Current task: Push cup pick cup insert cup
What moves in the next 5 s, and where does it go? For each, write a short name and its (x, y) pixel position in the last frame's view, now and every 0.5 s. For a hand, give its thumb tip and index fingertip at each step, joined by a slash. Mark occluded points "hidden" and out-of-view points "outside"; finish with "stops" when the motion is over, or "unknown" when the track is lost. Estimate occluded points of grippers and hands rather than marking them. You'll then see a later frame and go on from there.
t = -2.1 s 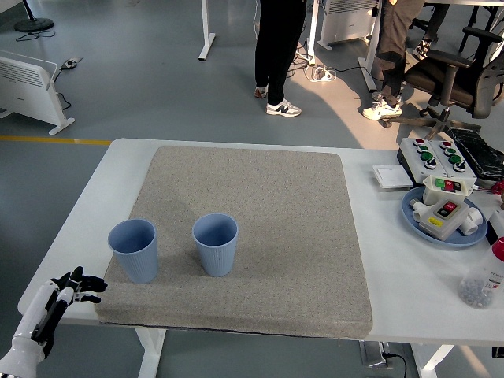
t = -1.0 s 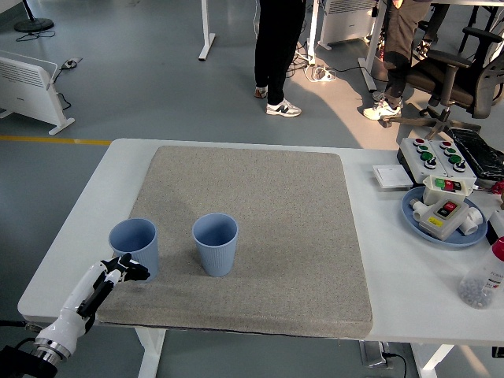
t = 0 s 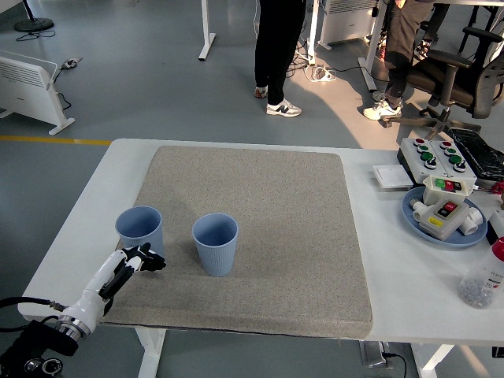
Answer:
blue ribbed plastic cup: (141, 236) (143, 228) (145, 223) (145, 215) (148, 208) (151, 202) (152, 198) stops
black and white robot hand: (148, 245)/(164, 261) (152, 234)/(167, 250) (158, 233)/(170, 249) (154, 221)/(166, 237) (153, 210)/(165, 226) (160, 205)/(171, 221) (159, 199)/(169, 215) (157, 194)/(168, 210) (160, 179)/(170, 189) (215, 198)/(214, 175) (222, 253)/(242, 199)

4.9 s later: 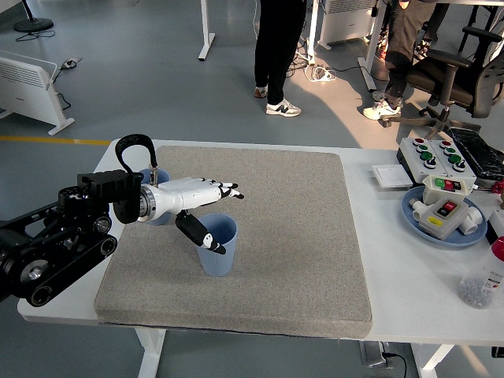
blue ribbed plastic cup: (216, 244) (216, 244) (214, 244) (213, 192) (167, 141) (148, 153) (144, 158) (146, 171) (150, 190) stops
black and white robot hand: (224, 252)/(243, 197) (213, 256)/(240, 209) (212, 259)/(235, 222) (211, 209)/(235, 167) (169, 154)/(182, 113) (152, 164)/(162, 125) (147, 169)/(157, 131) (148, 178)/(158, 137) (151, 177)/(159, 120) (167, 128)/(148, 69) (119, 87)/(142, 88)

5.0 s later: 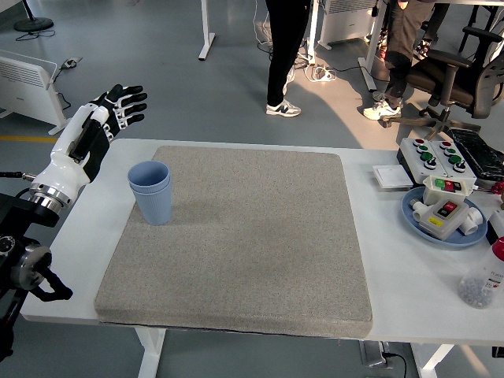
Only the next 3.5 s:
black and white robot hand: (119, 87)/(142, 88) (47, 211)/(85, 213) (45, 212)/(83, 214) (46, 209)/(83, 210) (47, 206)/(83, 207) (45, 205)/(81, 206) (37, 209)/(72, 209) (38, 207)/(72, 208)

